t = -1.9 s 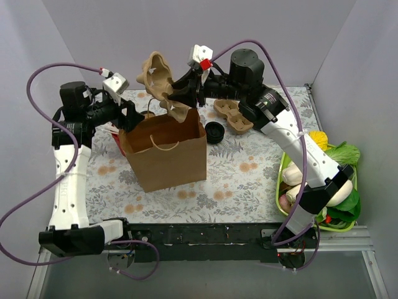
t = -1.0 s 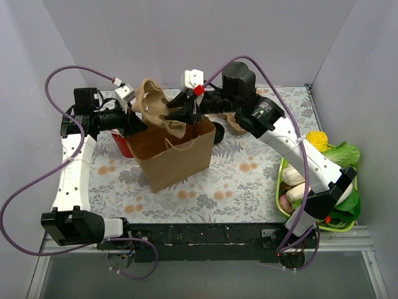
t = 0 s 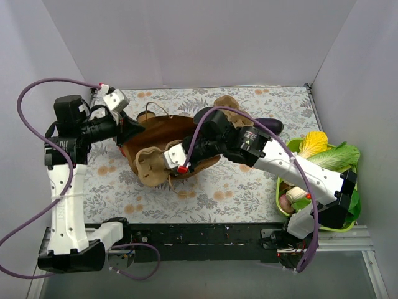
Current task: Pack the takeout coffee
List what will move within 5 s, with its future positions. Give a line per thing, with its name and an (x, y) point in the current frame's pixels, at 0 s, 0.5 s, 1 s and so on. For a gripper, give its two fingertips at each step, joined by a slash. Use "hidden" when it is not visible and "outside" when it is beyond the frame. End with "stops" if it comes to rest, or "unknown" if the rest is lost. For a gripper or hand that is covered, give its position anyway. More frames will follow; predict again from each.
brown paper bag: (169, 148) (169, 163) (174, 174) (176, 177) (177, 179) (185, 181) (188, 180) (189, 179) (189, 179) (190, 179) (186, 172)
brown pulp cup carrier: (163, 163) (156, 168) (162, 170) (167, 181) hidden hidden hidden hidden hidden hidden hidden
robot's left gripper: (145, 126)/(145, 127) (145, 143)/(146, 145) (149, 151)/(150, 152) (150, 155)/(151, 156) (152, 150)/(153, 153) (151, 142)/(157, 150) (150, 138)/(157, 147) (150, 138)/(157, 148) (151, 138)/(159, 150) (160, 144)/(165, 155) (170, 148)/(171, 151)
robot's right gripper: (168, 165)/(165, 157) (166, 168)/(163, 160) (176, 170)/(173, 163) (182, 179)/(179, 172) (188, 183)/(185, 176) (196, 183)/(193, 176) (201, 188)/(198, 182) (203, 190)/(198, 178) (199, 180)/(193, 166) (196, 157)/(192, 141) (224, 97)/(232, 86)

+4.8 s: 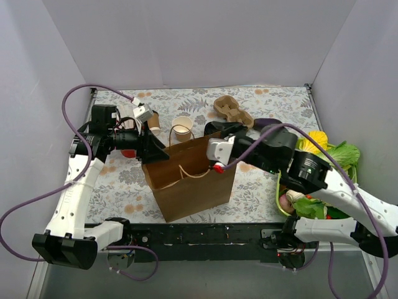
brown paper bag: (190, 178) (183, 165) (174, 165) (165, 197) (163, 214) (161, 212) (159, 203) (157, 187) (156, 177) (156, 175) (157, 174)
brown pulp cup carrier: hidden (179, 165) (174, 168) (176, 195) (177, 205) (177, 204) hidden hidden hidden hidden hidden
robot's left gripper: (166, 148)/(169, 156) (166, 143)/(166, 144) (155, 149)/(155, 150) (152, 173)/(153, 174) (147, 189)/(147, 191) (151, 194)/(152, 196) (146, 163)/(147, 164) (136, 163)/(137, 165) (130, 135)/(145, 150) (112, 108)/(135, 123) (113, 109)/(136, 125)
robot's right gripper: (207, 135)/(210, 122) (237, 92)/(246, 83) (233, 107)/(242, 100) (229, 118)/(237, 111) (222, 125)/(229, 117) (213, 129)/(219, 121) (203, 126)/(207, 116) (203, 125)/(207, 116) (188, 113)/(189, 97) (162, 139)/(159, 125) (165, 134)/(165, 134)

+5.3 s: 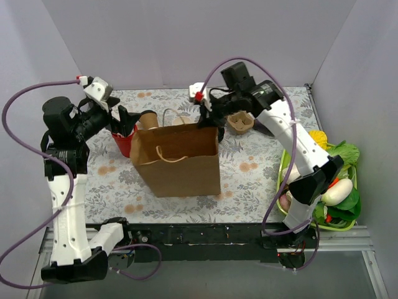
brown paper bag: (177, 159) (200, 148) (208, 143) (212, 138) (214, 138) stops
red cup of white straws: (127, 138) (127, 138) (127, 138) (127, 138) (127, 138) (127, 138) (123, 132) (118, 127) (109, 124) (110, 123) (109, 121)
robot's left gripper: (120, 99)/(141, 113) (146, 113)/(160, 126) (150, 107)/(166, 117) (135, 100)/(152, 113) (136, 121)/(146, 124) (133, 124)/(143, 127) (138, 131)/(140, 132) (123, 120)/(124, 120) (114, 117)/(117, 118) (106, 95)/(123, 100) (143, 110)/(163, 110)
robot's right gripper: (197, 126)/(197, 126) (238, 124)/(238, 124) (241, 123)/(241, 123) (240, 123)/(241, 116) (239, 127)/(243, 114) (239, 127)/(244, 114) (239, 126)/(243, 113) stops

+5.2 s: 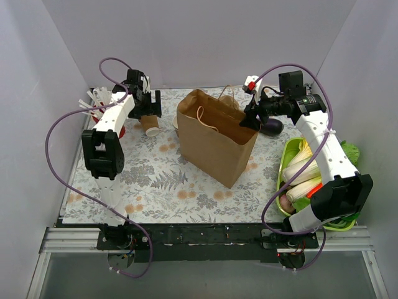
brown coffee cup with black lid: (149, 123) (149, 121) (149, 121) (151, 125) (154, 130) (155, 132) (152, 131) (150, 128) (149, 127) (149, 124) (171, 91)
robot's left gripper: (141, 118)/(160, 116) (141, 129)/(159, 126) (145, 128)/(158, 125) (146, 133)/(158, 133) (147, 132)/(156, 147) (148, 125)/(154, 144) (142, 123)/(150, 141) (140, 121)/(149, 139) (139, 121)/(148, 139) (139, 121)/(148, 139) (137, 111)/(152, 131)
robot's right gripper: (239, 123)/(244, 111) (239, 123)/(245, 111) (240, 123)/(245, 111) (245, 114)/(256, 94) (222, 97)/(226, 72) (180, 144)/(174, 118) (164, 140)/(167, 116) (157, 141)/(159, 116) (154, 140)/(157, 117) (152, 135)/(156, 116) (178, 88)/(187, 73)

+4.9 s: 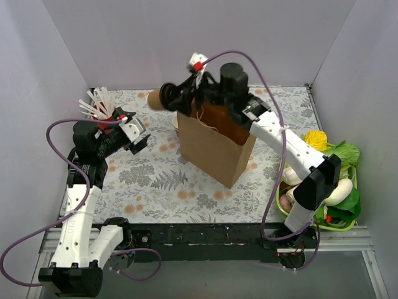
brown paper bag: (215, 138) (215, 138) (216, 140) (215, 141) (215, 141) (216, 140) (211, 142) (207, 144) (191, 154) (179, 162) (174, 166)
brown coffee cup with black lid: (163, 98) (221, 47) (266, 71) (265, 75) (263, 79) (261, 79) (260, 78) (258, 77) (249, 85) (244, 101) (238, 121)
robot's left gripper: (136, 113)/(151, 133) (160, 74)/(172, 87) (202, 84)/(208, 93) (206, 87)/(210, 95) (205, 87)/(208, 96) (205, 83)/(208, 95) (205, 94)/(207, 99) (194, 104)/(195, 105) (174, 125)/(175, 126) (157, 123)/(162, 127) (160, 112)/(169, 129)
robot's right gripper: (169, 103)/(177, 88) (225, 55)/(239, 42) (266, 76)/(283, 67) (267, 81)/(285, 72) (264, 83)/(280, 75) (263, 82)/(279, 74) (262, 83)/(277, 75) (261, 81)/(275, 72) (254, 81)/(264, 65) (247, 105)/(257, 89) (251, 127)/(256, 107)

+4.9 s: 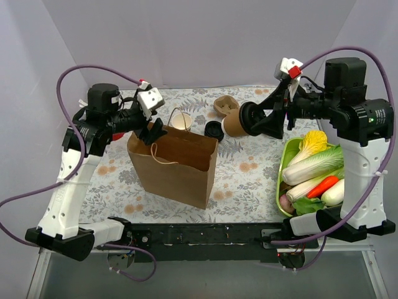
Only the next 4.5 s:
brown paper bag: (174, 166) (174, 166) (173, 164) (179, 152) (180, 160) (182, 167) (182, 171) (180, 164) (181, 170) (190, 174)
brown pulp cup carrier: hidden hidden hidden (176, 154) (178, 159) (181, 165) (182, 167) (182, 165) (183, 167) (184, 171)
brown coffee cup with black lid: (241, 121) (217, 124) (191, 129) (178, 136) hidden hidden hidden hidden hidden hidden
robot's left gripper: (157, 113)/(168, 131) (171, 122)/(174, 134) (170, 133)/(170, 134) (162, 129)/(162, 130) (167, 134)/(168, 135) (167, 144)/(173, 158) (167, 128)/(176, 147) (154, 131)/(170, 140) (155, 109)/(170, 131) (154, 131)/(170, 138)
robot's right gripper: (251, 126)/(257, 107) (230, 127)/(229, 108) (202, 134)/(202, 112) (187, 142)/(187, 119) (186, 168)/(182, 147) (200, 180)/(193, 159) (207, 179)/(200, 158) (207, 172)/(201, 152) (211, 176)/(203, 157) (218, 172)/(211, 153)

